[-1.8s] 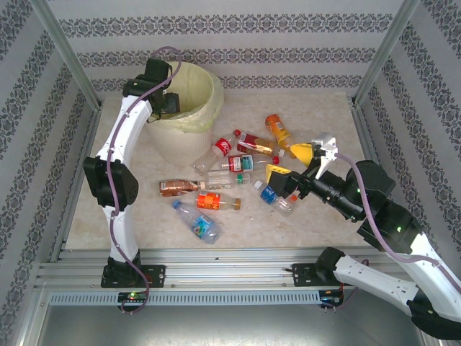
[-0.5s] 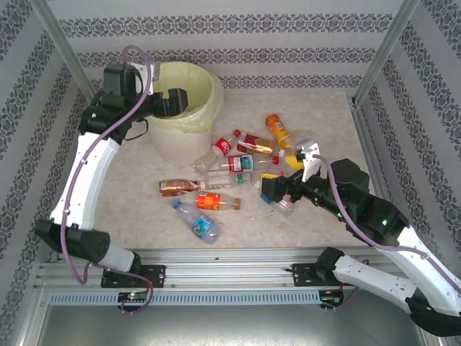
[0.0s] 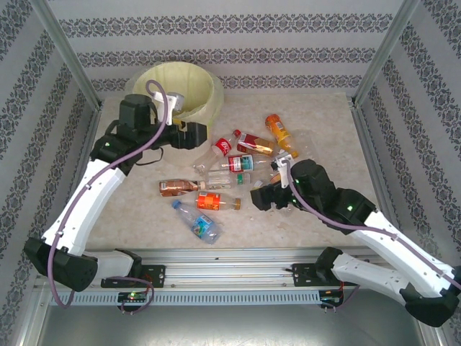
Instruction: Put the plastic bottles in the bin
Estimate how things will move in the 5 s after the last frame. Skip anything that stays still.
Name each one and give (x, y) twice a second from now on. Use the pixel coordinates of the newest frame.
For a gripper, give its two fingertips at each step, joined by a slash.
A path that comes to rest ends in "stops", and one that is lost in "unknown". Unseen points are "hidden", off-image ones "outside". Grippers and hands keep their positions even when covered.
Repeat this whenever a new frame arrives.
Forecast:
clear bottle with blue label and white cap: (274, 198) (274, 198) (274, 198) (274, 198) (271, 196) (267, 189) (262, 182) (256, 174) (253, 169) (252, 169) (252, 164)
robot's left gripper: (186, 124)/(207, 130) (204, 133)/(224, 142) (214, 143)/(230, 151) (217, 152)/(232, 160) (214, 151)/(230, 159) (212, 151)/(229, 159) (213, 151)/(231, 154) (231, 156)/(244, 158) (245, 162)/(255, 164) (248, 163)/(256, 163) (248, 160)/(255, 161)
robot's right gripper: (253, 190)/(277, 179) (264, 193)/(288, 187) (267, 197)/(291, 194) (265, 203)/(288, 199) (265, 211)/(284, 207) (265, 209)/(280, 206) (256, 194)/(269, 190) (248, 187)/(260, 182) (244, 188)/(255, 183) (244, 188)/(255, 182) (247, 189)/(265, 180)

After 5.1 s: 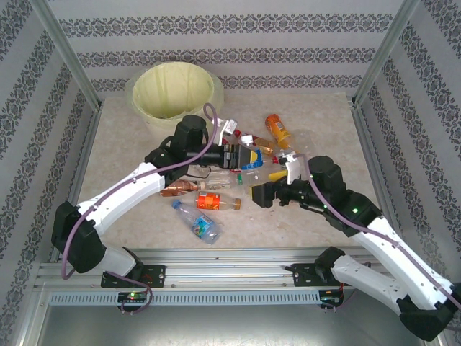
clear bottle with blue label and white cap: (251, 163) (239, 135) (215, 94) (203, 100) (190, 105) (179, 110) hidden hidden hidden hidden hidden
robot's left gripper: (247, 156)/(255, 157) (234, 124)/(244, 127) (207, 86)/(221, 88) (173, 78)/(187, 78) (169, 85)/(183, 85) (173, 99)/(187, 99) (169, 97)/(191, 97) (167, 88)/(193, 90) (197, 131)/(218, 139) (217, 154)/(234, 161) (222, 155)/(239, 161)
robot's right gripper: (250, 188)/(268, 178) (266, 171)/(285, 157) (273, 160)/(293, 144) (274, 159)/(294, 144) (269, 158)/(290, 145) (268, 159)/(290, 147) (268, 164)/(291, 153) (268, 170)/(292, 162) (276, 175)/(297, 173) (280, 186)/(299, 187) (278, 194)/(297, 196)

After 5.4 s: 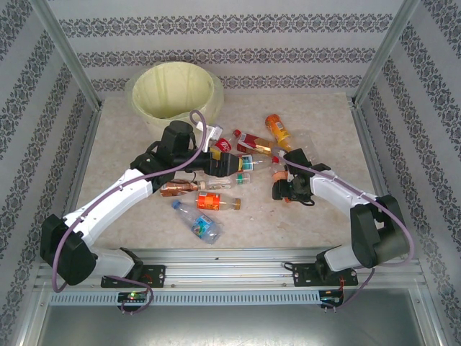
clear bottle with orange label and orange cap: (281, 181) (281, 182) (281, 181) (276, 167) (264, 158) (258, 157) (257, 151) (258, 142) (235, 115) (188, 75) (178, 77)
robot's left gripper: (225, 157)/(242, 163) (228, 157)/(244, 163) (229, 157)/(245, 163) (231, 153)/(248, 157) (241, 151)/(255, 153) (252, 154)/(261, 155) (257, 153)/(262, 154) (258, 138)/(263, 139) (233, 112)/(241, 113) (179, 68)/(189, 67) (171, 74)/(181, 74)
robot's right gripper: (278, 195)/(295, 197) (280, 198)/(293, 199) (280, 200)/(289, 200) (273, 186)/(281, 186) (257, 180)/(262, 180) (251, 182)/(256, 182) (251, 182)/(257, 181) (256, 177)/(270, 171) (274, 159)/(291, 147) (278, 153)/(296, 138) (278, 154)/(297, 137)

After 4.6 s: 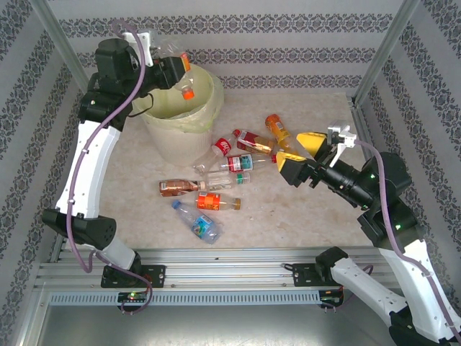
clear bottle with orange label and orange cap: (178, 67) (179, 79) (183, 88) hidden hidden hidden hidden hidden hidden hidden hidden
robot's left gripper: (173, 64)/(183, 63) (172, 76)/(183, 76) (182, 85)/(192, 85) (186, 94)/(200, 92) (178, 84)/(202, 82) (166, 90)/(191, 90) (170, 144)/(191, 145) (172, 167)/(191, 167) stops
robot's right gripper: (278, 153)/(296, 137) (278, 154)/(297, 138) (276, 155)/(296, 140) (277, 156)/(297, 141) (272, 158)/(294, 148) (262, 171)/(281, 161) (240, 196)/(256, 184) (233, 207)/(246, 195) (228, 208)/(239, 195) (226, 213)/(237, 200) (227, 215)/(235, 203)

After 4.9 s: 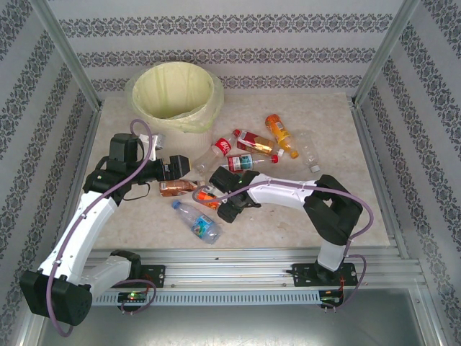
bottle with wide orange label and tan cap: (217, 204) (220, 202) (224, 199) (229, 187) (233, 176) (237, 175) (240, 176) (242, 175) (240, 167) (235, 152) (215, 109)
robot's left gripper: (171, 167)/(191, 165) (171, 168)/(191, 166) (176, 169)/(194, 166) (195, 167)/(212, 165) (212, 164)/(228, 164) (233, 158)/(241, 158) (238, 157)/(244, 156) (239, 155)/(245, 154) (237, 152)/(244, 151) (231, 132)/(239, 132) (215, 87)/(226, 86)
robot's right gripper: (227, 215)/(235, 203) (229, 216)/(236, 207) (232, 213)/(239, 206) (234, 200)/(241, 195) (233, 196)/(240, 191) (241, 197)/(249, 193) (243, 199)/(251, 195) (243, 197)/(251, 193) (240, 194)/(253, 187) (243, 188)/(264, 176) (253, 170)/(276, 156)

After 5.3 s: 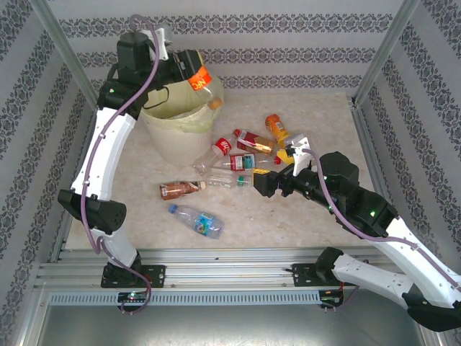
bottle with wide orange label and tan cap: (203, 84) (183, 80) (181, 86) (188, 94) (195, 101) (189, 108) hidden hidden (187, 110) stops
robot's left gripper: (186, 62)/(199, 58) (160, 55)/(175, 52) (165, 64)/(180, 63) (175, 76)/(188, 74) (179, 85)/(197, 82) (173, 76)/(197, 73) (166, 94)/(191, 94) (159, 146)/(183, 146) (162, 172)/(183, 174) (149, 174)/(174, 175) (138, 174)/(165, 173)
robot's right gripper: (253, 170)/(276, 155) (253, 170)/(276, 155) (254, 171)/(278, 155) (254, 173)/(277, 158) (253, 175)/(277, 161) (249, 182)/(271, 168) (237, 195)/(258, 180) (223, 212)/(243, 196) (208, 228)/(227, 211) (200, 232)/(217, 213) (205, 237)/(220, 219)

